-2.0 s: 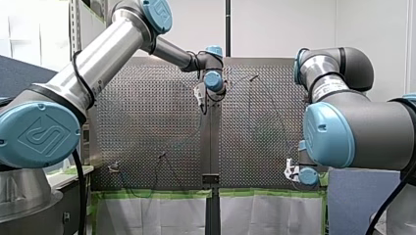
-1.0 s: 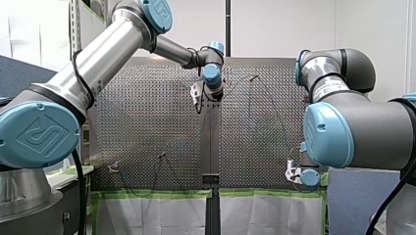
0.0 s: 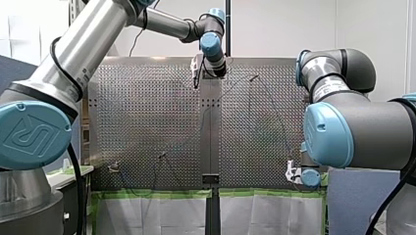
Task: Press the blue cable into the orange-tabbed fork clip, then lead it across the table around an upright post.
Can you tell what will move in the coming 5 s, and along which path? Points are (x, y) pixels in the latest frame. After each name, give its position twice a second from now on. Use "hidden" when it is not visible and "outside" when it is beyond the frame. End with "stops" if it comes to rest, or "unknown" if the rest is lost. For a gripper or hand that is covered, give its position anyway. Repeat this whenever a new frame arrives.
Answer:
robot's left gripper: (222, 72) (234, 69) (243, 68) (242, 69) (238, 69) (238, 68) (239, 68) (239, 68) (240, 69) (239, 68) (236, 65)

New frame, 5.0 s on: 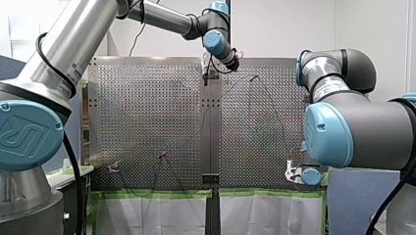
robot's left gripper: (236, 65) (227, 50) (222, 37) (214, 23) (211, 36) (205, 56) (196, 74) (192, 96) (185, 118) (180, 131) (178, 133)

